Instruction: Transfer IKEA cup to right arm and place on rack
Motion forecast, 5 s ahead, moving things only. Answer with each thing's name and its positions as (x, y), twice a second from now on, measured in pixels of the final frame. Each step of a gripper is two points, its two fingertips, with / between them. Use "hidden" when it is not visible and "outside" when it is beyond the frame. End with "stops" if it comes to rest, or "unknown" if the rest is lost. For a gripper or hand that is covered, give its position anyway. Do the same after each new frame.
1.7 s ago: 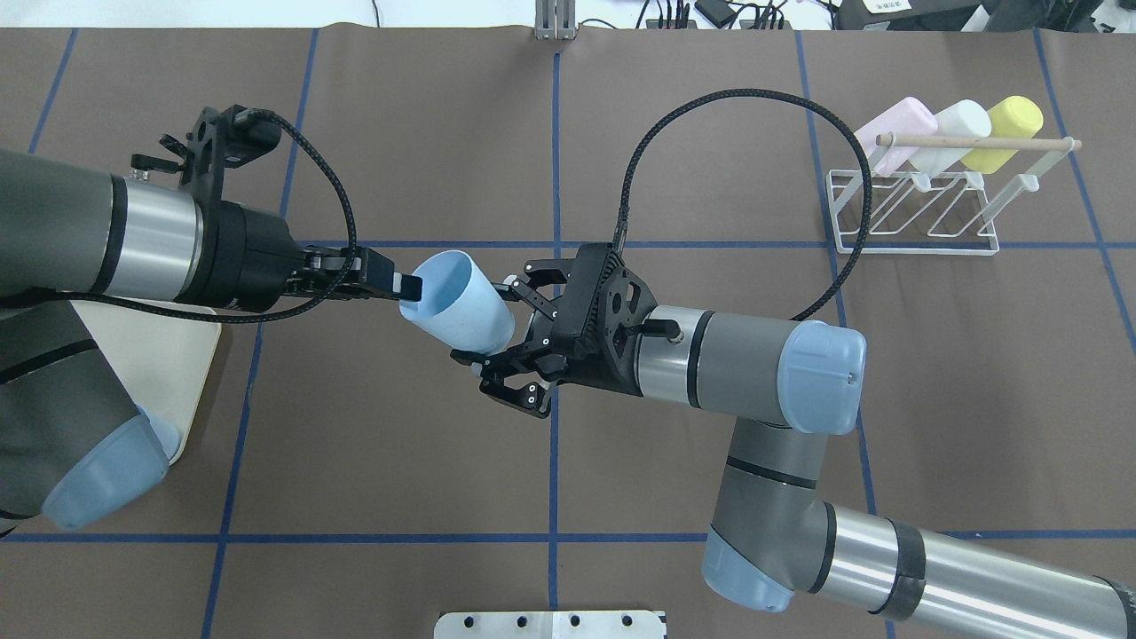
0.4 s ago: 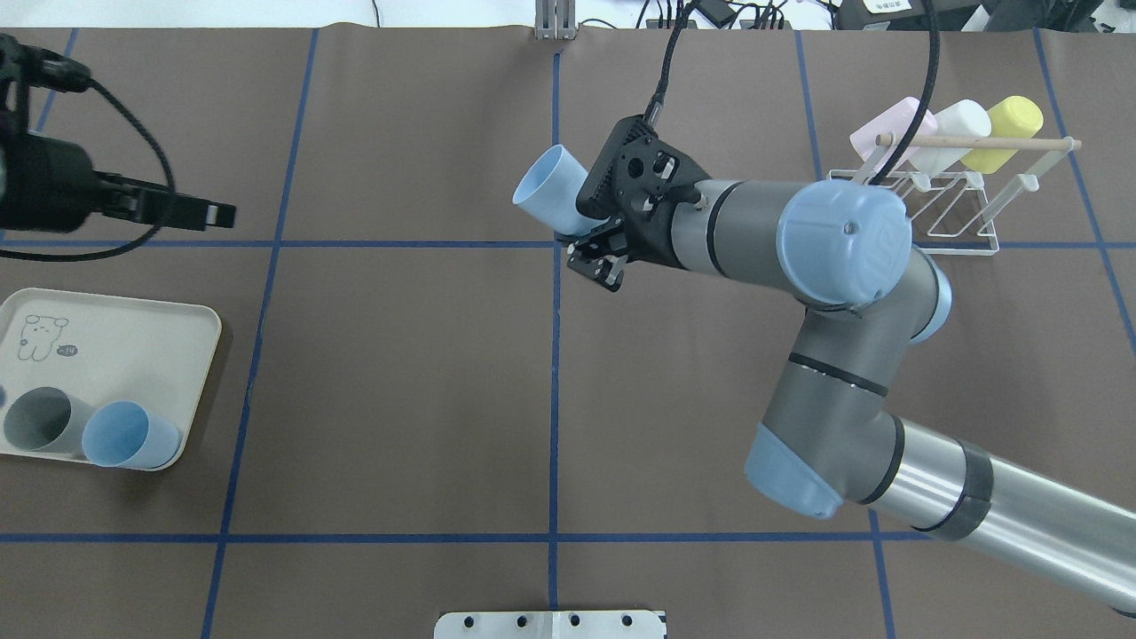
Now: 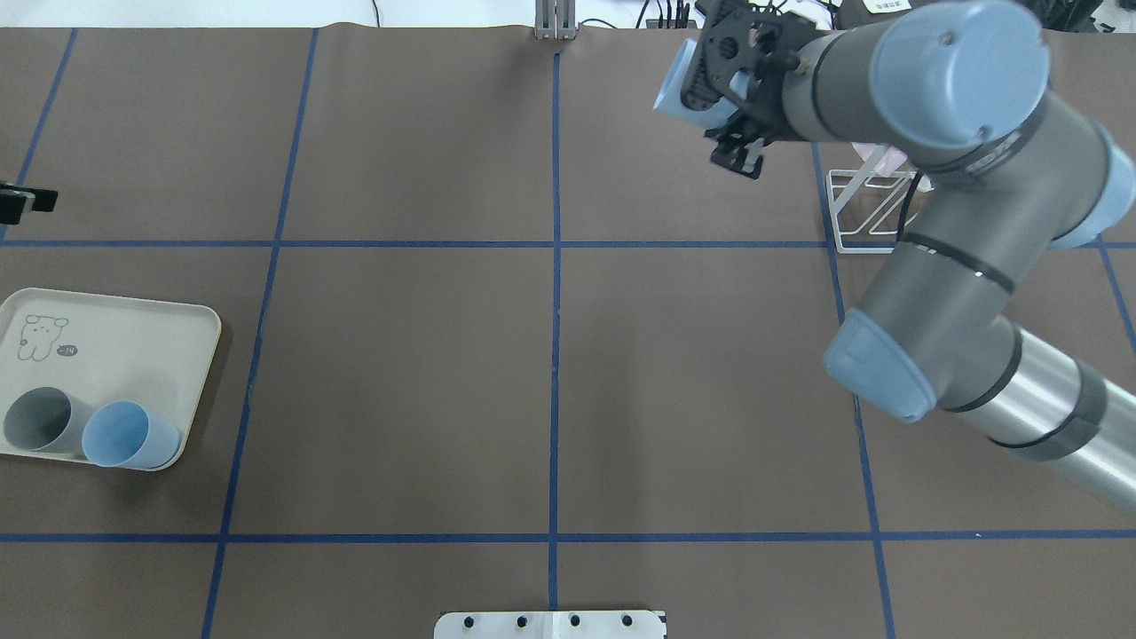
light blue cup: (696, 85) (887, 31) (1014, 39) (1015, 76) (1015, 114) (1014, 149) (1007, 160) (998, 172) (982, 184) (967, 192) (960, 195)
robot's left gripper: outside/(62, 202) outside/(21, 212) outside/(21, 212) outside/(22, 212) outside/(23, 209) outside/(28, 218) stops
robot's right gripper: (707, 140)/(729, 81) (908, 58)/outside (1074, 50)/outside (1047, 108)/(1023, 52) (1067, 141)/(1036, 92) (1053, 165)/(1021, 119) (1044, 179)/(1011, 136) (1037, 183)/(1003, 142) (1036, 189)/(1002, 148) (1033, 198)/(992, 150) (989, 183)/(949, 123)

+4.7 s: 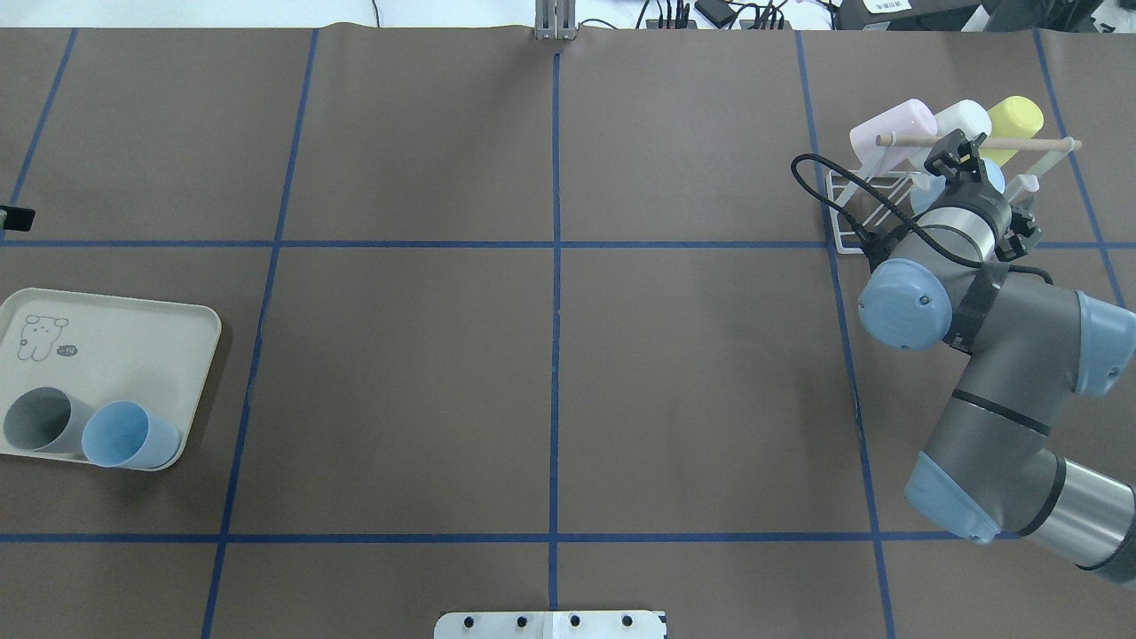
grey cup: (50, 421) (50, 421) (50, 421) (50, 421) (50, 421) (50, 421) (50, 421) (51, 421) (50, 412) (45, 397) (14, 329)
robot's left gripper: outside/(30, 221) outside/(26, 224) outside/(21, 263) outside/(35, 337) (8, 355)/(60, 388) (5, 395)/(53, 428) outside/(45, 433) (3, 399)/(50, 430) (28, 398)/(55, 416) (24, 385)/(26, 386) outside
robot's right gripper: (1022, 197)/(976, 140) (948, 190)/(925, 120) (838, 234)/(874, 160) (734, 260)/(794, 204) (706, 266)/(768, 214) (700, 263)/(763, 211) (701, 263)/(763, 211) (700, 266)/(762, 214) (699, 269)/(761, 217) (695, 274)/(756, 222) (665, 292)/(724, 238)

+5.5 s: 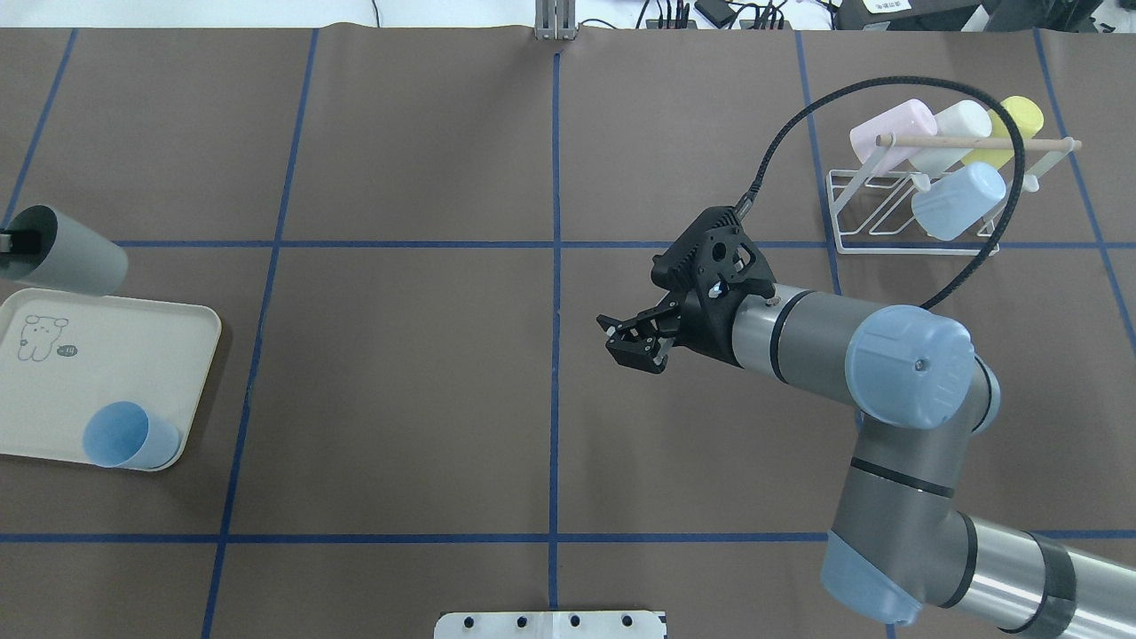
grey cup: (66, 252) (214, 225) (375, 258) (480, 289) (499, 313) (506, 322) (510, 328) (508, 326) (507, 324) (505, 321) (514, 313)
robot's left gripper: (40, 242)/(41, 242) (192, 216)/(194, 216) (376, 249)/(377, 249) (454, 288)/(456, 287) (467, 312)/(468, 312) (478, 329)/(480, 329) (478, 335)/(480, 335) (476, 336)/(477, 336) (476, 336)/(478, 335) (457, 328)/(486, 321) (356, 282)/(406, 272)
robot's right gripper: (603, 322)/(653, 267) (570, 359)/(609, 293) (525, 373)/(562, 299) (504, 377)/(542, 301) (502, 376)/(541, 300) (502, 375)/(540, 299) (501, 374)/(540, 297) (501, 372)/(539, 298) (501, 367)/(532, 305) (504, 365)/(532, 311) (514, 363)/(541, 309)

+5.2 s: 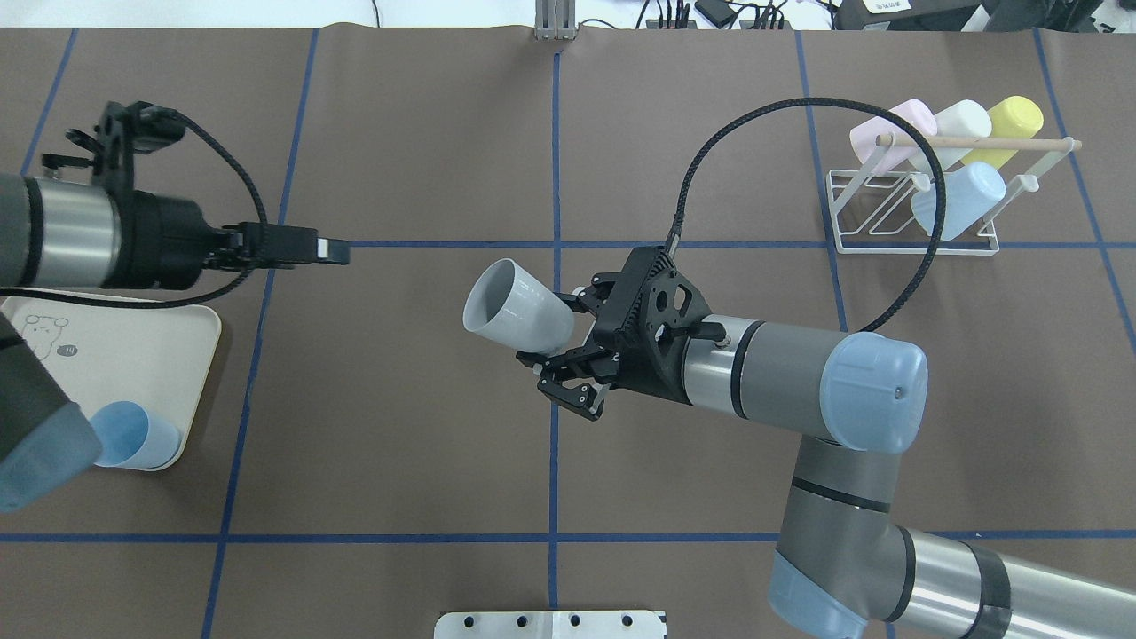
grey cup: (520, 309) (611, 234) (780, 152) (906, 131) (945, 148) hidden hidden (927, 188) (920, 192) (906, 199) hidden
robot's left gripper: (294, 258)/(344, 255) (30, 217)/(84, 244) outside outside outside outside outside outside stops
robot's right gripper: (524, 353)/(552, 302) (613, 277)/(646, 231) (800, 195)/(828, 139) (985, 148)/(996, 83) (1017, 151)/(1009, 91) (1003, 169)/(989, 115) (994, 176)/(978, 124) (983, 187)/(966, 138) (972, 195)/(952, 147) (968, 203)/(939, 136) (908, 194)/(898, 118)

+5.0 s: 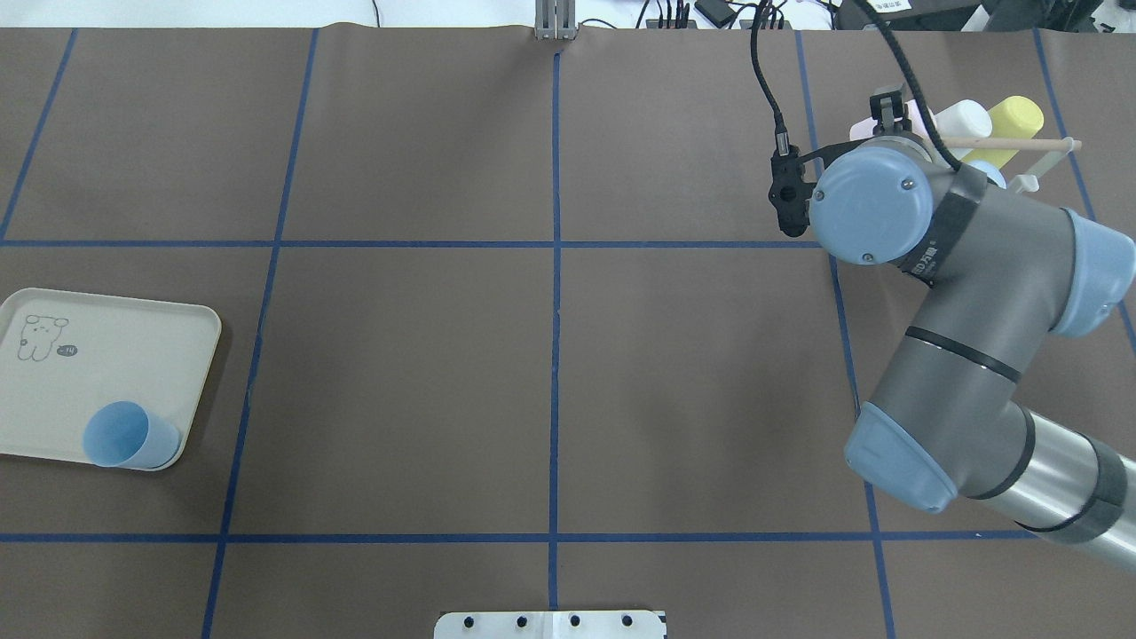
light blue cup: (131, 435) (131, 435) (131, 435) (131, 435) (131, 435) (132, 434) (138, 423) (140, 397) (190, 336) (270, 287) (390, 271)
robot's left gripper: outside outside/(52, 271) (79, 316)/(137, 334) (70, 371)/(128, 391) (73, 391)/(130, 412) (99, 401)/(129, 413) (111, 405)/(129, 412) (108, 379)/(110, 380) (113, 325)/(114, 326) (237, 255)/(239, 255) (354, 254)/(355, 254)
robot's right gripper: (903, 197)/(896, 120) (812, 224)/(842, 140) (708, 228)/(767, 162) (682, 254)/(740, 194) (681, 254)/(739, 194) (680, 252)/(738, 193) (680, 252)/(737, 193) (669, 250)/(725, 192) (635, 259)/(685, 201) (582, 301)/(623, 239) (548, 328)/(586, 263)

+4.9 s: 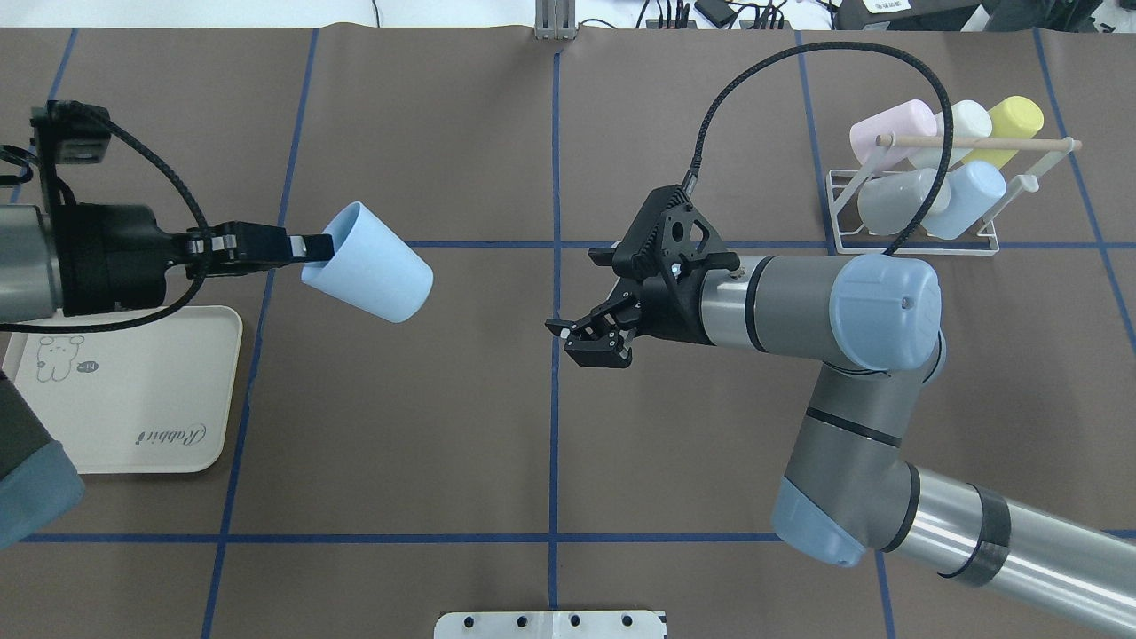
light blue cup: (369, 263) (439, 285) (484, 296) (497, 305) (502, 310) (510, 314) (516, 310) (572, 276) (654, 229) (736, 182) hidden
robot's left gripper: (333, 248)/(334, 248) (399, 270)/(400, 270) (449, 280)/(451, 280) (460, 289)/(462, 289) (464, 294)/(465, 294) (478, 302)/(479, 302) (478, 304)/(480, 304) (458, 304)/(489, 298) (396, 280)/(453, 275) (216, 242)/(285, 264) (65, 197)/(140, 237)
robot's right gripper: (551, 325)/(590, 261) (537, 338)/(574, 272) (518, 354)/(554, 285) (508, 368)/(543, 297) (505, 372)/(539, 300) (504, 373)/(538, 302) (504, 361)/(532, 304) (511, 345)/(537, 293) (559, 297)/(586, 250) (702, 225)/(727, 172) (940, 185)/(951, 119)

